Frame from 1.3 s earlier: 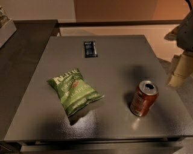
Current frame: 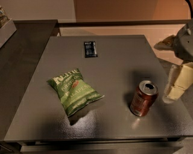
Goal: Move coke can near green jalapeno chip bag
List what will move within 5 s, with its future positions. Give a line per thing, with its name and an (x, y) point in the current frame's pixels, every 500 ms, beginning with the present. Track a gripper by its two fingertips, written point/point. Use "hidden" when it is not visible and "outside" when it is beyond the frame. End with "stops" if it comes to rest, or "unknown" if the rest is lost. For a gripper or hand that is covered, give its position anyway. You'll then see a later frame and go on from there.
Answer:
red coke can: (144, 99) (144, 99) (144, 99) (144, 99) (144, 99) (140, 94) (132, 85) (123, 76) (117, 74) (113, 75) (110, 77)
robot gripper: (154, 47)/(166, 101) (148, 56)/(160, 111) (144, 63)/(156, 118) (140, 71)/(152, 120) (136, 85)/(141, 109) (133, 80)/(137, 102) (125, 70)/(128, 92) (117, 60)/(117, 82) (112, 58)/(111, 79) (109, 60)/(107, 80) (106, 62)/(104, 82)

